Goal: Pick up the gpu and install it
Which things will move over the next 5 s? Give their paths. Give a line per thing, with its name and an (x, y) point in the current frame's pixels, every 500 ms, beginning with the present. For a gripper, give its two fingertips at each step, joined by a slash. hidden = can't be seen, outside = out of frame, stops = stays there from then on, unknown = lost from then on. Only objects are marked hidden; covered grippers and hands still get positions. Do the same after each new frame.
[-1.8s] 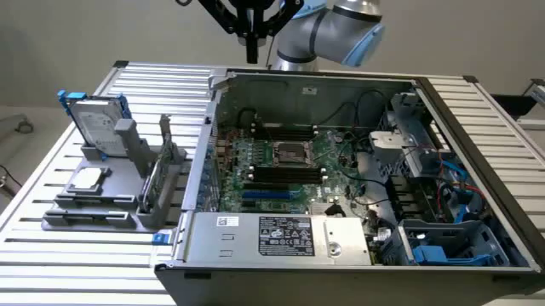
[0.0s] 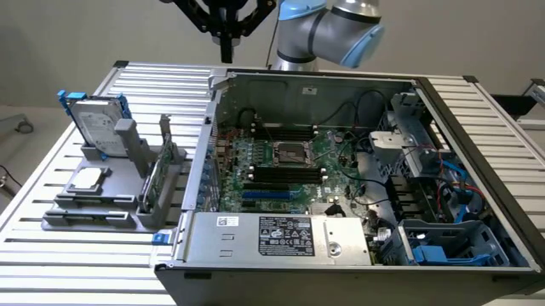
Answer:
gripper: (228, 60)/(228, 60) (211, 61)/(211, 61) (195, 63)/(194, 63) (179, 65)/(178, 65) (163, 68)/(162, 68) (147, 70)/(147, 70) (137, 74)/(137, 74) (136, 78)/(135, 78) (137, 83)/(136, 83) (140, 87)/(140, 87) (140, 89)/(139, 89)

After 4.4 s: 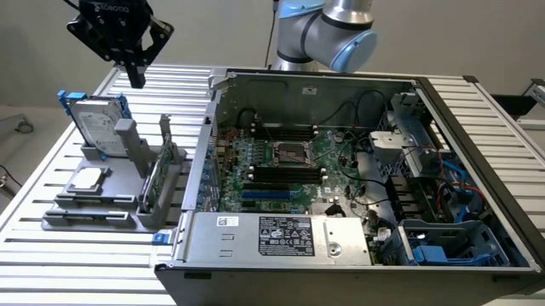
gripper: (139, 86)/(139, 86) (140, 89)/(139, 89) (139, 89)/(139, 89) (139, 89)/(138, 89) (138, 89)/(137, 89) (138, 89)/(137, 89) (144, 90)/(130, 89) (147, 94)/(129, 93) (147, 99)/(130, 98) (148, 104)/(131, 103) (149, 109)/(132, 107)

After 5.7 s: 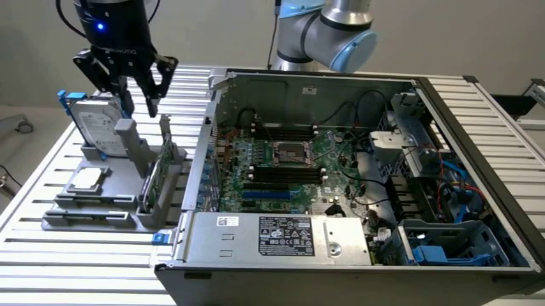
gripper: (153, 115)/(132, 113) (154, 121)/(132, 119) (155, 127)/(133, 125) (155, 132)/(134, 131) (156, 138)/(135, 136) (157, 142)/(136, 141) (158, 147)/(138, 145) (159, 151)/(139, 150) (160, 156)/(140, 154) (161, 160)/(141, 158) (162, 164)/(142, 162)

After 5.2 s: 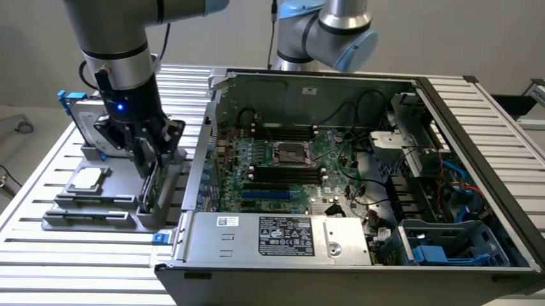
gripper: (162, 165)/(143, 164) (164, 168)/(144, 167) (165, 171)/(146, 169) (165, 171)/(146, 169) (166, 171)/(147, 169) (166, 171)/(147, 169) (163, 171)/(150, 170) stops

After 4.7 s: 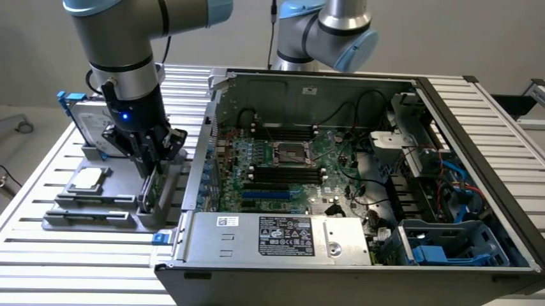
graphics card: (157, 172) (154, 169) (151, 165) (147, 159) (143, 151) (140, 143) (145, 134) (155, 125) (166, 118) (180, 113) (193, 108)
gripper: (161, 171)/(152, 170) (160, 168)/(151, 167) (157, 161)/(147, 160) (153, 152)/(144, 151) (150, 143)/(140, 142) (147, 133)/(136, 132) (152, 122)/(141, 121) (161, 111)/(150, 110) (172, 99)/(160, 98) (185, 86)/(172, 85) (199, 82)/(187, 80)

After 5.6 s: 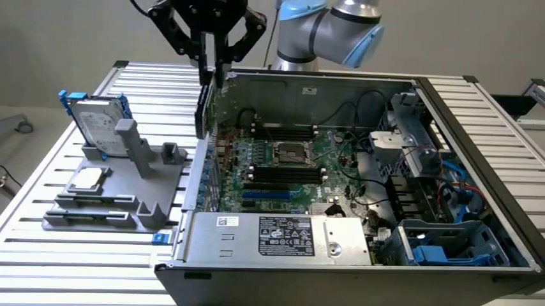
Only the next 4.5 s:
graphics card: (209, 101) (225, 106) (244, 112) (261, 117) (277, 123) (292, 127) (303, 132) (306, 135) stops
gripper: (219, 84)/(207, 83) (236, 90)/(224, 89) (252, 96)/(240, 95) (267, 102)/(256, 101) (282, 107)/(271, 106) (297, 113)/(286, 111) (308, 117)/(298, 116) (310, 120)/(300, 119) stops

